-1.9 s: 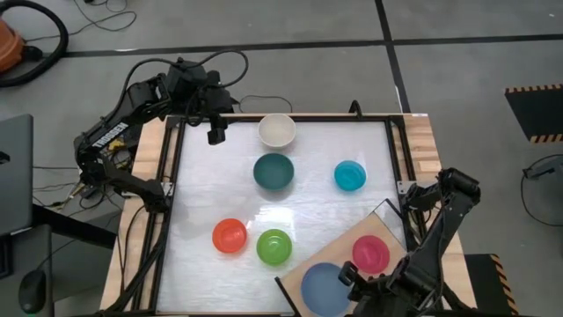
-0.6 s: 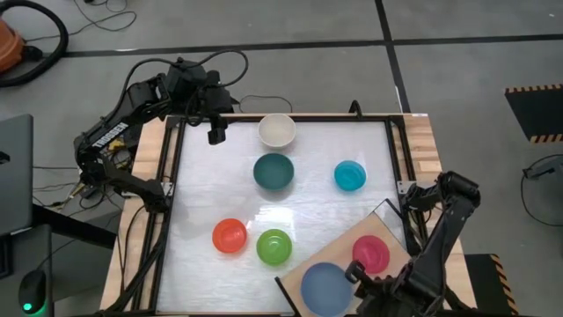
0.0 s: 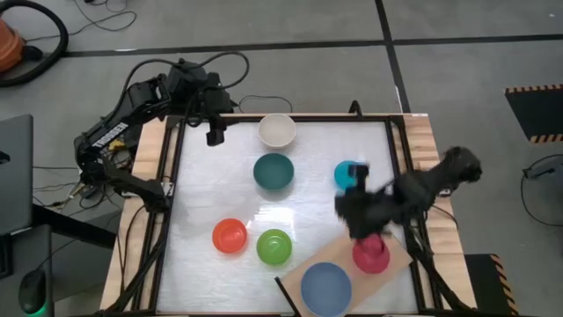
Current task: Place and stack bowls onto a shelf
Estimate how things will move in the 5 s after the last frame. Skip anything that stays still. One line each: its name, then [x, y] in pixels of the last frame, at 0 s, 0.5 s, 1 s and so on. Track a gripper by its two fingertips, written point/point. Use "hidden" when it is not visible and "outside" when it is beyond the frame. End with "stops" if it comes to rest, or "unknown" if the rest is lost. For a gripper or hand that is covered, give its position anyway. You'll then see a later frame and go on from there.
small cyan bowl: [350, 175] [350, 175] [350, 175] [350, 175] [344, 175] [340, 195] [373, 245] [374, 250] [373, 252] stops
robot's right gripper: [337, 195]/[337, 193] [350, 167]/[354, 161] [334, 182]/[339, 171] [335, 189]/[340, 179] [335, 183]/[335, 183] [342, 213]/[342, 213] [381, 269]/[381, 269] [377, 274]/[377, 273] [376, 271]/[376, 271] [377, 274]/[376, 269] [377, 277]/[375, 265]

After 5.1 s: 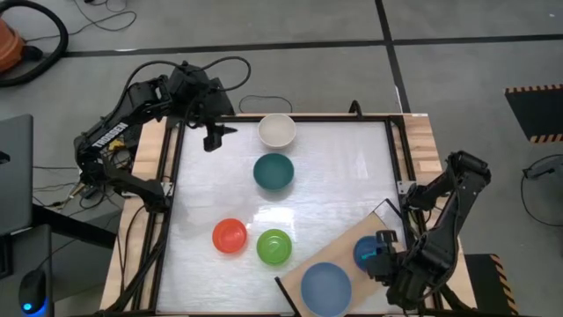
dark green bowl: [274, 172] [274, 172] [274, 172] [274, 172] [273, 172] [272, 172] [270, 173] [278, 195] [277, 203] [275, 210] [279, 213]
robot's left gripper: [235, 116]/[237, 129] [252, 162]/[250, 175] [267, 172]/[264, 184] [271, 180]/[268, 192] [269, 186]/[266, 196] [264, 188]/[264, 188] [258, 193]/[258, 193] [260, 214]/[260, 214] [256, 226]/[256, 226] [256, 229]/[256, 229] [259, 230]/[259, 230]
robot's right gripper: [376, 273]/[374, 263] [362, 251]/[362, 242] [359, 249]/[360, 240] [359, 248]/[359, 239] [359, 248]/[359, 239] [350, 236]/[351, 227] [327, 198]/[327, 189] [301, 210]/[297, 201] [307, 218]/[301, 210] stops

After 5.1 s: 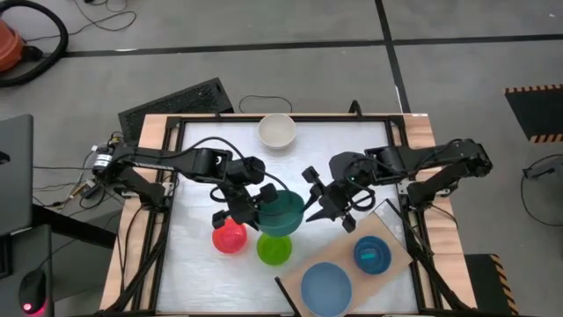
dark green bowl: [280, 213] [284, 215] [291, 219] [294, 215] [291, 197] [304, 205] [318, 242] [328, 265] [329, 267] [329, 269] [332, 275]
robot's left gripper: [259, 230]/[259, 230] [264, 230]/[264, 230] [269, 230]/[269, 230] [282, 218]/[275, 224] [284, 203]/[274, 216] [286, 187]/[279, 201] [273, 155]/[274, 170] [258, 154]/[262, 169] stops
robot's right gripper: [305, 220]/[299, 212] [307, 219]/[300, 211] [309, 225]/[308, 224] [311, 223]/[310, 222] [309, 218]/[308, 218] [320, 225]/[320, 225] [344, 257]/[343, 256] [346, 289]/[345, 288] [348, 291]/[347, 290] [348, 296]/[347, 295] [350, 298]/[349, 297]

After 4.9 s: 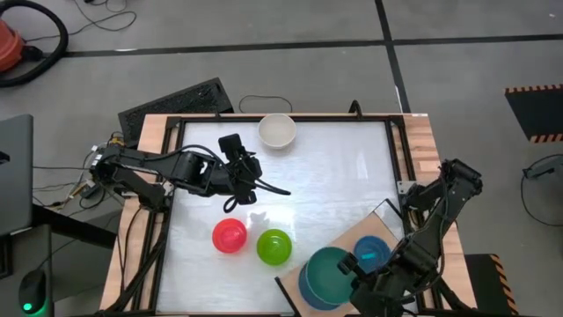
dark green bowl: [333, 276] [328, 275] [326, 276] [325, 279] stops
robot's right gripper: [351, 299]/[350, 298] [346, 300]/[346, 299] [344, 301]/[343, 300] [343, 303]/[342, 302] [344, 304]/[341, 300] [343, 306]/[340, 301] [345, 308]/[340, 301] [343, 309]/[335, 297] [346, 304]/[346, 304] [341, 307]/[341, 307] [340, 302]/[340, 301]

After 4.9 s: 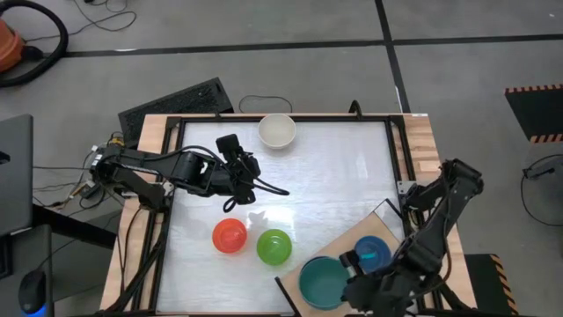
small orange bowl: [230, 235] [230, 235] [230, 235] [230, 235] [230, 235] [230, 235] [230, 235] [229, 236] [230, 235] [245, 221] [271, 191]
robot's left gripper: [253, 154]/[258, 169] [253, 154]/[258, 169] [253, 154]/[258, 169] [254, 158]/[258, 173] [243, 164]/[247, 179] [238, 198]/[241, 210] [234, 210]/[234, 223] [233, 213]/[232, 222] [230, 222]/[230, 222] [247, 204]/[247, 204] [268, 174]/[268, 174]
robot's right gripper: [341, 300]/[341, 300] [338, 303]/[337, 302] [338, 296]/[338, 295] [319, 254]/[319, 252] [320, 198]/[321, 187] [321, 200]/[322, 188] [321, 202]/[322, 191] [320, 205]/[322, 193] [322, 209]/[323, 198] [320, 216]/[320, 206] [305, 221]/[302, 211]

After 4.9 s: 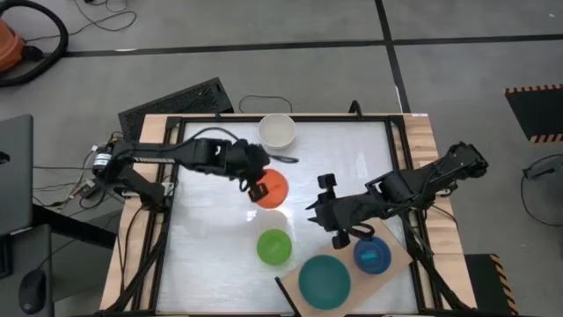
small orange bowl: [269, 188] [280, 199] [279, 203] [274, 212] [273, 215] [281, 214] [290, 212] [293, 214] [298, 212] [317, 208] [354, 227]
robot's left gripper: [266, 174]/[266, 174] [279, 184]/[279, 184] [281, 187]/[281, 187] [278, 197]/[278, 197] [278, 202]/[278, 202] [286, 191]/[286, 191] [291, 199]/[291, 199] [294, 203]/[294, 203] [294, 200]/[293, 208] [292, 183]/[291, 198] [293, 167]/[292, 184]
robot's right gripper: [308, 219]/[306, 209] [298, 228]/[294, 218] [291, 230]/[286, 222] [300, 229]/[293, 221] [300, 226]/[293, 219] [307, 222]/[300, 216] [311, 220]/[304, 214] [314, 218]/[314, 218] [315, 218]/[315, 218] [326, 216]/[325, 216] [367, 235]/[366, 235]

